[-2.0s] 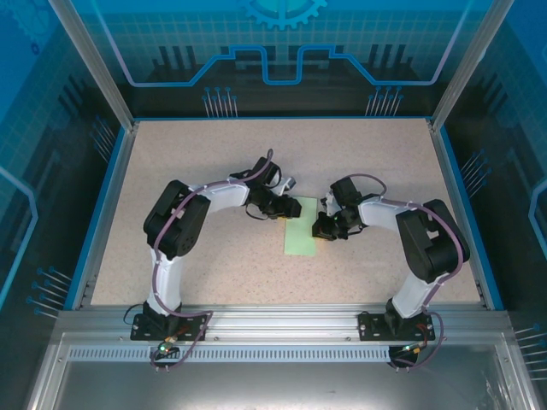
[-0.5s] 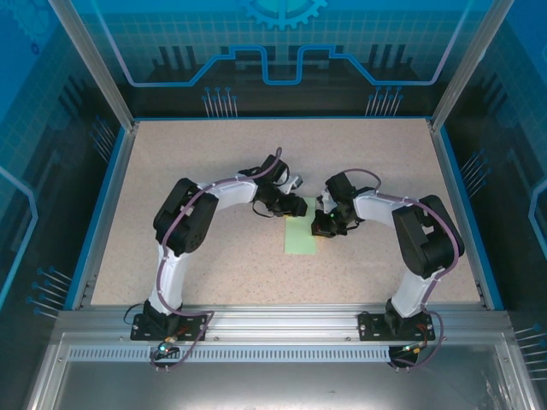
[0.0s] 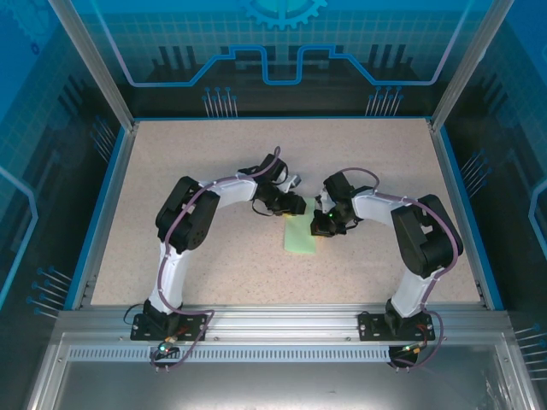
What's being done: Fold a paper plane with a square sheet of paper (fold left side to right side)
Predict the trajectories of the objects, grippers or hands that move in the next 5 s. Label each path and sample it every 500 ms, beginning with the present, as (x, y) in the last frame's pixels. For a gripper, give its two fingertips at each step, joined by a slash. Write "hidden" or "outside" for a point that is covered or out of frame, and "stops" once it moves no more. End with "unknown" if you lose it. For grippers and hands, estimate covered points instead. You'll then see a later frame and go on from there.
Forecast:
robot's left gripper: (295, 214)/(303, 213) (288, 203)/(296, 202) (277, 201)/(285, 199) (299, 216)/(307, 216) (299, 214)/(308, 213) (300, 214)/(308, 213) (300, 214)/(308, 213) (298, 215)/(306, 214) (299, 218)/(307, 218) (296, 229)/(304, 229) (293, 240)/(301, 241)
robot's right gripper: (314, 235)/(314, 235) (313, 234)/(313, 234) (313, 234)/(313, 234) (313, 234)/(313, 234) (315, 233)/(319, 233) (321, 212)/(321, 212) (313, 210)/(313, 210) stops

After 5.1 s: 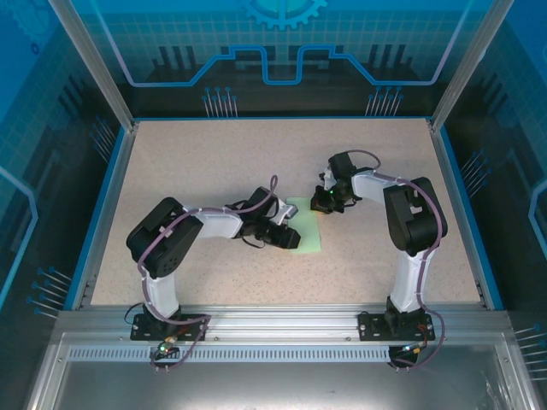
robot's left gripper: (292, 244)/(300, 245) (293, 257)/(301, 261) (286, 226)/(294, 228) (289, 213)/(298, 213) (287, 213)/(295, 213) (291, 217)/(299, 217) (291, 217)/(299, 217) (295, 223)/(303, 223) (295, 230)/(303, 230) (293, 226)/(301, 226) (285, 210)/(294, 209)
robot's right gripper: (312, 210)/(312, 210) (312, 211)/(312, 211) (310, 205)/(316, 206) (313, 216)/(325, 219) (309, 220)/(319, 224) (304, 225)/(307, 226) (308, 237)/(311, 238) (311, 239)/(314, 239) stops

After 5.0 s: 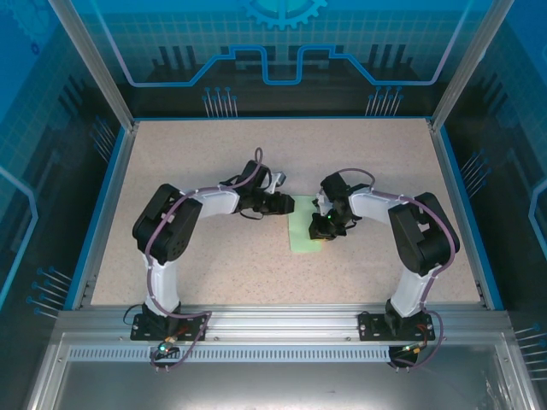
robot's left gripper: (285, 210)/(294, 209) (299, 223)/(307, 223) (295, 218)/(304, 218) (279, 208)/(289, 207) (270, 220)/(280, 221) (287, 237)/(299, 246) (314, 244)/(327, 262) (308, 238)/(320, 253) (312, 243)/(315, 246) (309, 244)/(309, 244) (306, 238)/(306, 238)
robot's right gripper: (312, 239)/(315, 239) (313, 239)/(315, 239) (313, 239)/(315, 239) (307, 230)/(317, 230) (311, 214)/(324, 218) (310, 215)/(315, 217) (310, 215)/(314, 217) (310, 214)/(314, 216) (310, 214)/(315, 216) (313, 198)/(324, 202) (326, 232)/(329, 233)

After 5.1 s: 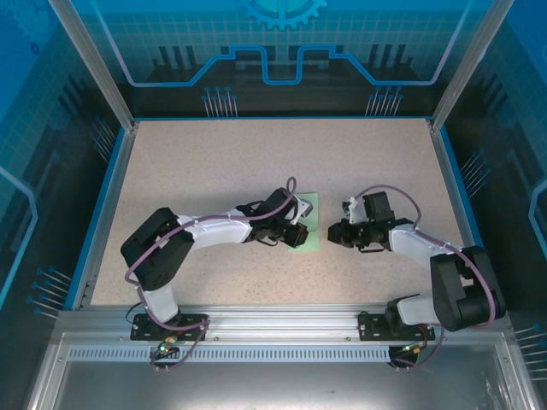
robot's left gripper: (305, 237)/(305, 237) (297, 231)/(297, 231) (291, 233)/(291, 233) (290, 230)/(290, 230) (290, 227)/(290, 227) (290, 228)/(290, 228) (290, 228)/(290, 228) (291, 228)/(291, 228) (291, 228)/(291, 228) (291, 228)/(293, 228) (287, 218)/(292, 220)
robot's right gripper: (326, 236)/(327, 237) (315, 243)/(315, 243) (317, 246)/(317, 246) (316, 246)/(316, 246) (316, 246)/(316, 246) (316, 246)/(316, 246) (311, 233)/(311, 233) (299, 225)/(299, 225) (302, 228)/(302, 228) stops

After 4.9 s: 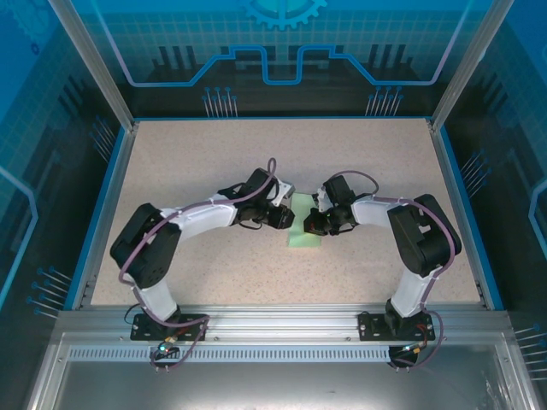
robot's left gripper: (286, 219)/(291, 221) (295, 237)/(299, 238) (295, 243)/(300, 244) (293, 243)/(298, 244) (292, 253)/(296, 254) (293, 240)/(297, 241) (293, 245)/(297, 246) stops
robot's right gripper: (305, 231)/(305, 231) (305, 231)/(305, 231) (305, 231)/(305, 231) (305, 231)/(305, 231) (305, 231)/(305, 231) (305, 231)/(305, 231) (305, 231)/(305, 231) (302, 234)/(302, 234) (301, 238)/(301, 238) (308, 232)/(308, 232) (319, 223)/(319, 223)

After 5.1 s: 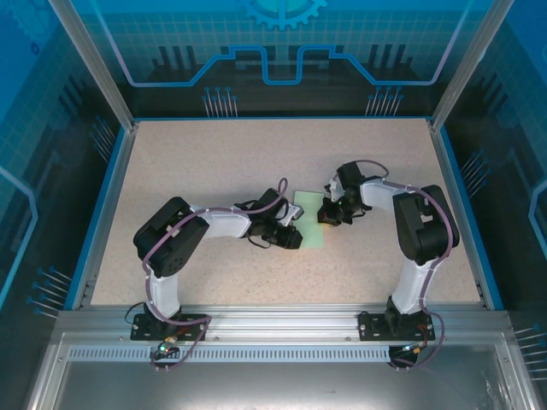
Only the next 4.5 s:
robot's left gripper: (296, 244)/(299, 245) (296, 244)/(300, 245) (296, 244)/(300, 245) (302, 237)/(307, 238) (304, 240)/(308, 241) (297, 248)/(301, 249) (280, 243)/(287, 244) (288, 225)/(297, 226) (285, 227)/(294, 227) (265, 221)/(279, 221)
robot's right gripper: (319, 223)/(319, 223) (326, 214)/(326, 214) (311, 227)/(311, 227) (312, 226)/(312, 226) (312, 226)/(312, 226) (312, 227)/(312, 227) (312, 222)/(316, 223) (320, 222)/(333, 226) (307, 221)/(316, 225) (306, 215)/(306, 215)

